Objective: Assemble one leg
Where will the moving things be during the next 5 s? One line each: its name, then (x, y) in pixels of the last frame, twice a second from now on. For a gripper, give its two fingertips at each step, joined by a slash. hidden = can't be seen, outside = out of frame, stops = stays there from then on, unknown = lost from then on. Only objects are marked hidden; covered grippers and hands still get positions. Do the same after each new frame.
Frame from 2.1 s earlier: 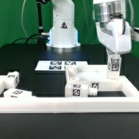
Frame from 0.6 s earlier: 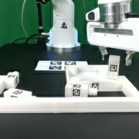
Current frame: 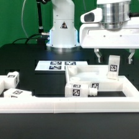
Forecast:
gripper: (104, 62)/(126, 63) (102, 63)/(124, 62) (108, 63)/(118, 63) (109, 62)/(118, 64) (113, 62)/(117, 65) (112, 61)/(119, 65) (108, 61)/(125, 65) (102, 61)/(125, 61) (102, 62)/(124, 61) (108, 62)/(118, 61) (109, 61)/(118, 62)

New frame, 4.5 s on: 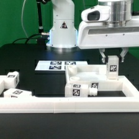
gripper: (108, 62)/(118, 61) (109, 61)/(118, 62) (110, 61)/(116, 63) (107, 60)/(121, 64) (104, 61)/(124, 64) (103, 62)/(125, 62) (104, 63)/(124, 61) (109, 63)/(119, 62) (109, 62)/(118, 63) (110, 62)/(118, 64) (104, 61)/(124, 64)

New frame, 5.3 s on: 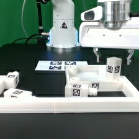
gripper: (103, 62)/(125, 64) (104, 64)/(126, 63) (107, 65)/(125, 63) (112, 64)/(120, 63) (109, 64)/(119, 64) (109, 63)/(118, 64) (109, 63)/(117, 65) (104, 62)/(126, 64) (103, 63)/(126, 63) (105, 64)/(123, 62) (109, 64)/(120, 62)

